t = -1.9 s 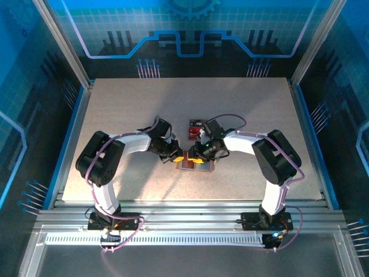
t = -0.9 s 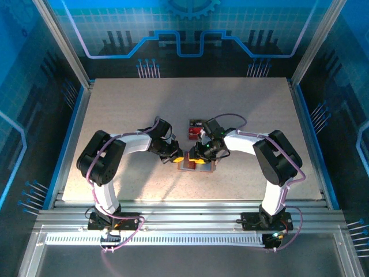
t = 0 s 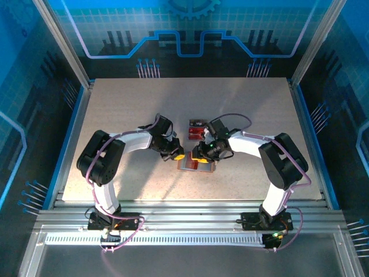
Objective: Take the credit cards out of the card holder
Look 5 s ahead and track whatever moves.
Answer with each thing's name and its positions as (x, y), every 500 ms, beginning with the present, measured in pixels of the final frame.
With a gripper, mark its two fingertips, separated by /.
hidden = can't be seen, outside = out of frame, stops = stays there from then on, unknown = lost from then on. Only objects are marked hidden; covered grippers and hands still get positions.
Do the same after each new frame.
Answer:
red credit card: (192, 160) (191, 160) (191, 160) (191, 160) (191, 160) (191, 160) (191, 160) (194, 160) (198, 160) (203, 152) (203, 144)
robot's left gripper: (184, 157)/(184, 157) (186, 159)/(186, 159) (184, 160)/(184, 160) (184, 160)/(184, 160) (184, 160)/(184, 160) (184, 160)/(184, 160) (184, 160)/(184, 160) (184, 160)/(184, 160) (184, 160)/(184, 160) (184, 159)/(184, 159) (178, 148)/(179, 148)
robot's right gripper: (193, 158)/(198, 160) (195, 160)/(200, 162) (195, 159)/(199, 161) (194, 158)/(198, 160) (194, 160)/(198, 161) (195, 160)/(197, 161) (196, 160)/(197, 161) (199, 160)/(199, 160) (204, 160)/(204, 160) (207, 152)/(207, 152) (210, 138)/(210, 138)

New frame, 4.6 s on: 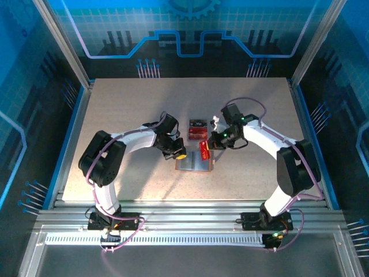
red credit card: (204, 150) (202, 142) (200, 134) (199, 127) (199, 128) (198, 131) stops
robot's left gripper: (184, 157)/(185, 156) (175, 148)/(176, 148) (171, 153)/(171, 153) (170, 152)/(171, 152) (170, 152)/(171, 152) (170, 153)/(171, 152) (171, 156)/(173, 155) (178, 162)/(179, 161) stops
robot's right gripper: (208, 148)/(208, 148) (209, 137)/(209, 137) (204, 135)/(204, 135) (201, 124)/(201, 124) (201, 128)/(201, 128) (199, 129)/(200, 124) (200, 135)/(202, 130) (203, 150)/(206, 145) (196, 154)/(201, 152) (191, 154)/(195, 154) (188, 159)/(191, 160)

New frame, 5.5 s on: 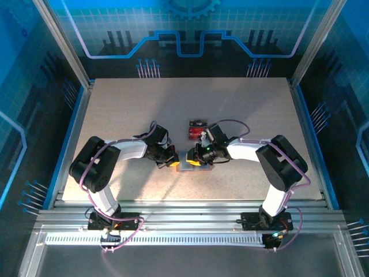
robot's left gripper: (178, 163)/(178, 163) (179, 164)/(179, 164) (178, 162)/(178, 162) (178, 162)/(178, 162) (177, 162)/(177, 162) (178, 153)/(180, 152) (181, 155)/(184, 153) (182, 157)/(186, 154) (184, 161)/(187, 159) (184, 161)/(187, 159) (187, 155)/(191, 152)
robot's right gripper: (187, 160)/(190, 162) (185, 156)/(189, 157) (185, 158)/(189, 159) (187, 158)/(191, 160) (190, 158)/(194, 160) (190, 158)/(193, 160) (190, 158)/(193, 160) (190, 158)/(193, 160) (190, 158)/(193, 160) (191, 152)/(194, 154) (204, 150)/(208, 152)

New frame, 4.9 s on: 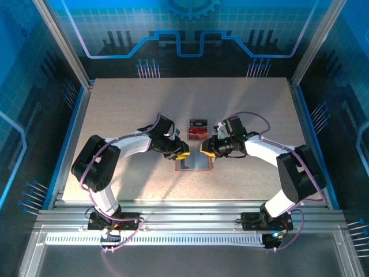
robot's left gripper: (186, 156)/(189, 154) (197, 153)/(202, 150) (205, 157)/(210, 154) (205, 159)/(210, 157) (201, 149)/(207, 146) (187, 156)/(192, 153) (181, 159)/(183, 157) (182, 159)/(182, 158) stops
robot's right gripper: (201, 150)/(205, 152) (212, 149)/(217, 151) (216, 151)/(220, 153) (215, 152)/(220, 154) (213, 152)/(217, 154) (200, 151)/(205, 153) (191, 156)/(196, 157) (189, 157)/(193, 158) stops

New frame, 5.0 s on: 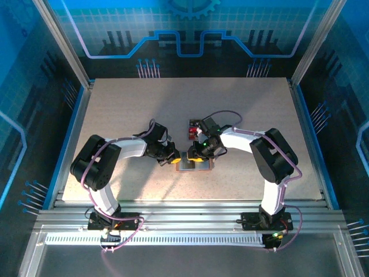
black credit card: (189, 160) (189, 160) (189, 160) (189, 160) (189, 160) (189, 160) (190, 160) (191, 160) (194, 161) stops
robot's right gripper: (189, 159)/(194, 160) (190, 157)/(194, 158) (191, 156)/(195, 158) (193, 157)/(198, 158) (194, 159)/(197, 160) (193, 159)/(196, 160) (193, 159)/(194, 160) (195, 159)/(195, 159) (201, 160)/(202, 160) (205, 160)/(205, 160) (201, 163)/(201, 163)

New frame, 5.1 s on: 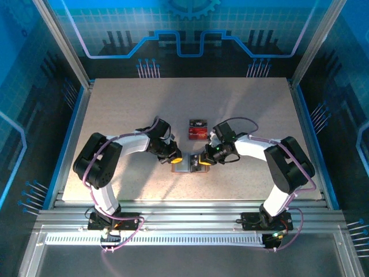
black credit card: (196, 163) (199, 152) (200, 138) (200, 126) (200, 121) stops
robot's left gripper: (180, 160)/(181, 159) (178, 154)/(180, 153) (169, 135)/(171, 135) (145, 124)/(152, 123) (146, 124)/(154, 123) (146, 124)/(154, 123) (146, 126)/(154, 124) (147, 127)/(154, 126) (151, 127)/(157, 125) (154, 127)/(160, 125) (155, 127)/(160, 125)
robot's right gripper: (201, 162)/(201, 162) (203, 150)/(203, 150) (207, 139)/(207, 139) (206, 128)/(206, 127) (202, 118)/(202, 118) (200, 120)/(200, 120) (199, 122)/(199, 122) (198, 124)/(198, 120) (196, 127)/(197, 121) (195, 129)/(197, 118) (196, 127)/(199, 115)

